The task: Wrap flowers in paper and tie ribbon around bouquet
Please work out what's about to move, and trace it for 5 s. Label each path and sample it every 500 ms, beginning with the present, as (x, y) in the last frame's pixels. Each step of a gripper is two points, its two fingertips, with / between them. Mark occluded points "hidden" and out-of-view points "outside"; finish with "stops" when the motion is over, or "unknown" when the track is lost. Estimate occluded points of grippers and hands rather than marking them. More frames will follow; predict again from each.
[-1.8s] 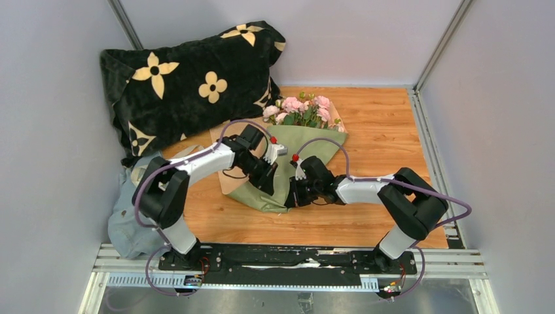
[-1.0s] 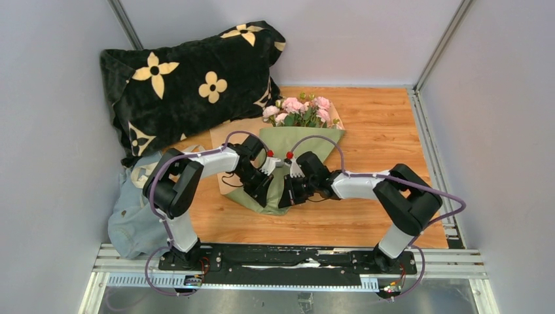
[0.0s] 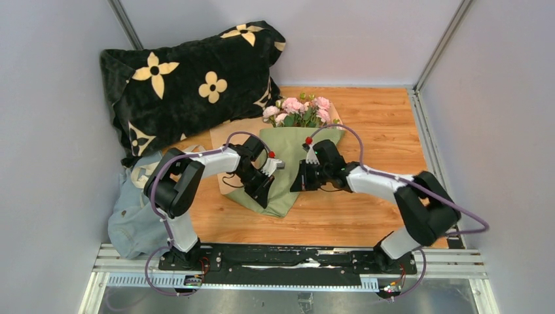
robot's left gripper: (266, 207)/(266, 207) (266, 207)/(266, 207) (266, 207)/(266, 207) (266, 207)/(266, 207) (266, 207)/(266, 208) (266, 208)/(266, 208) (266, 208)/(266, 208) (260, 205)/(263, 207) (239, 182)/(240, 183) (246, 206)/(246, 206) (226, 200)/(226, 200)
robot's right gripper: (291, 190)/(291, 190) (324, 179)/(324, 179) (306, 178)/(306, 178) (334, 147)/(334, 147) (343, 130)/(343, 130) (309, 182)/(309, 182) (282, 193)/(282, 193) (275, 213)/(275, 213) stops

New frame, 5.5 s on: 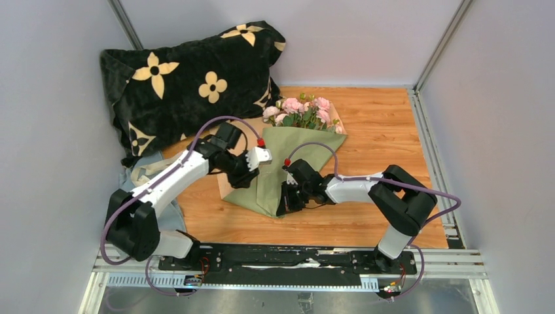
green and peach wrapping paper: (274, 159) (274, 159) (274, 160) (274, 160) (278, 160) (298, 166) (303, 167) stops
pink flower bunch: (298, 116) (298, 116) (298, 116) (298, 116) (302, 117) (324, 123) (330, 124) stops
robot's left gripper: (247, 179)/(249, 186) (262, 189)/(265, 194) (261, 189)/(265, 194) (262, 189)/(265, 194) (265, 189)/(268, 194) (289, 197)/(291, 202) (292, 198)/(293, 203) (288, 196)/(290, 202) (232, 146)/(252, 151) (232, 126)/(250, 126) (237, 131)/(251, 132)
robot's right gripper: (277, 214)/(277, 214) (280, 212)/(280, 212) (304, 190)/(320, 196) (294, 177)/(304, 183) (305, 183)/(305, 183) (332, 192)/(332, 192) (325, 181)/(325, 181) (300, 191)/(300, 191) stops

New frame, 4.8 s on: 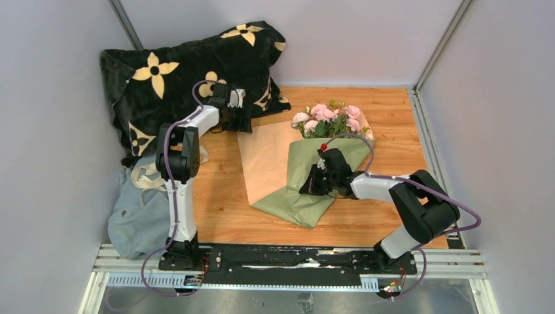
green and peach wrapping paper: (304, 167) (304, 167) (304, 167) (306, 169) (310, 171) (313, 172) (315, 175) (316, 175) (315, 174) (314, 171) (310, 167)
pink flower bunch: (330, 124) (330, 124) (330, 124) (331, 124) (332, 123) (334, 122) (341, 120) (342, 120) (340, 120) (335, 120) (334, 120)
robot's left gripper: (237, 131)/(252, 131) (231, 132)/(247, 134) (236, 133)/(248, 136) (254, 143)/(254, 143) (274, 146)/(274, 146) (287, 152)/(287, 152) (317, 153)/(317, 153) (315, 160)/(315, 160) (314, 159)/(314, 159) (273, 147)/(288, 162) (252, 172)/(265, 187)
robot's right gripper: (301, 191)/(301, 191) (301, 191)/(301, 191) (301, 191)/(301, 191) (301, 191)/(301, 191) (301, 191)/(301, 191) (301, 191)/(301, 191) (306, 186)/(306, 186) (316, 182)/(317, 182) (303, 200)/(303, 200) stops

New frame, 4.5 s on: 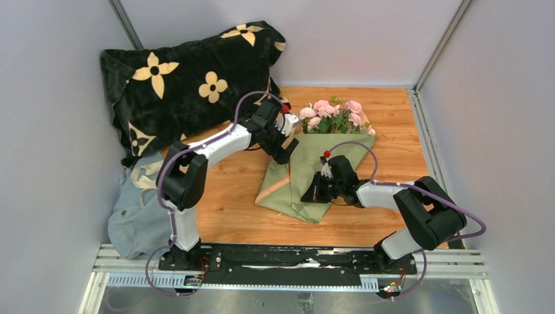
green and peach wrapping paper: (314, 171) (310, 167) (306, 165) (306, 165) (309, 165) (303, 163) (301, 162) (301, 162) (301, 162) (305, 160) (313, 161)
robot's left gripper: (274, 147)/(289, 161) (252, 171)/(265, 187) (258, 186)/(264, 194) (263, 192)/(263, 192) (269, 187)/(269, 187) (250, 167)/(263, 177) (238, 189)/(255, 188) (252, 200)/(266, 196) (256, 198)/(264, 196) (258, 197)/(258, 197) (280, 194)/(280, 194)

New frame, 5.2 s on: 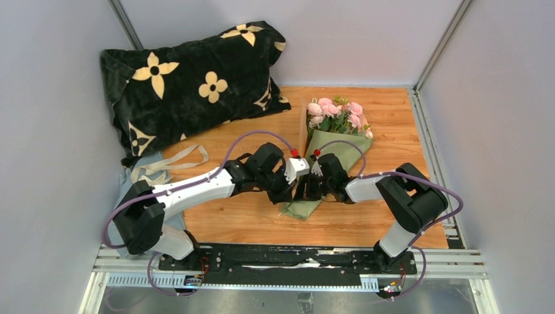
green and peach wrapping paper: (324, 165) (326, 165) (318, 162) (316, 162) (323, 166) (316, 166) (305, 165) (306, 165) (309, 165) stops
pink flower bunch: (336, 120) (336, 122) (335, 123) (335, 123) (330, 122) (323, 123) stops
robot's left gripper: (292, 201)/(292, 201) (295, 210)/(295, 210) (295, 210)/(295, 210) (295, 209)/(295, 209) (308, 208)/(308, 208) (304, 217)/(304, 217) stops
robot's right gripper: (291, 198)/(291, 198) (299, 196)/(299, 196) (333, 180)/(340, 184) (335, 178)/(343, 183) (323, 183)/(323, 183) (328, 175)/(332, 176) (296, 146)/(311, 137) (264, 157)/(274, 143) (246, 167)/(249, 145) (252, 169)/(253, 147) (262, 158)/(263, 141)

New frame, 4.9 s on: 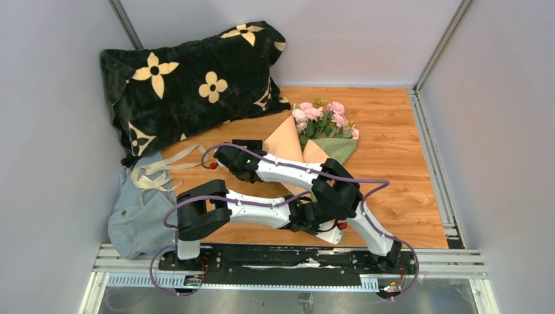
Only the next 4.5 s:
green and peach wrapping paper: (310, 165) (314, 166) (318, 168) (322, 164) (324, 167) (326, 169) (325, 171) (328, 170) (326, 170) (323, 171)
pink flower bunch: (323, 123) (323, 123) (327, 122) (335, 120) (343, 122) (349, 124) (349, 125) (347, 124) stops
robot's left gripper: (304, 216)/(304, 216) (304, 216)/(304, 216) (304, 216)/(304, 216) (304, 216)/(304, 216) (303, 217)/(303, 217) (307, 219)/(300, 231) (311, 197)/(311, 201) (312, 200)/(310, 208) (314, 203)/(313, 211) (317, 212)/(315, 218)
robot's right gripper: (260, 159)/(261, 141) (275, 139)/(275, 137) (324, 129)/(324, 129) (351, 144)/(351, 144) (357, 156)/(357, 156) (353, 161)/(353, 161) (352, 160)/(352, 160) (370, 151)/(377, 155) (338, 155)/(338, 155) (332, 171)/(332, 171)

